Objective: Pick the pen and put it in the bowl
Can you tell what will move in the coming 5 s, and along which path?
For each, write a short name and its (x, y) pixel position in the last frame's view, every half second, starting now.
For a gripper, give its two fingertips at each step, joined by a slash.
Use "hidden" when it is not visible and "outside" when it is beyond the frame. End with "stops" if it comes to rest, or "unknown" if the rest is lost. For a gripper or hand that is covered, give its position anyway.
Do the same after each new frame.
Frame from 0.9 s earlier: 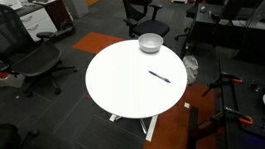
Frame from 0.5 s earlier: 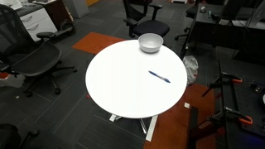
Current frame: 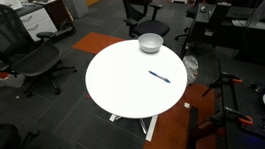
blue pen: (159, 77) (159, 77) (159, 77) (159, 77) (159, 77) (159, 77) (159, 77) (160, 75) (158, 71) (154, 54) (151, 38)
gripper: (209, 29)/(205, 40) (186, 49)/(178, 62) (178, 62)/(170, 73) (170, 64)/(162, 74) (165, 66)/(157, 76) (163, 67)/(155, 77) (162, 70)/(155, 77) (159, 73)/(157, 75) (157, 69)/(155, 70) (155, 44)/(153, 45) (150, 29)/(149, 29)

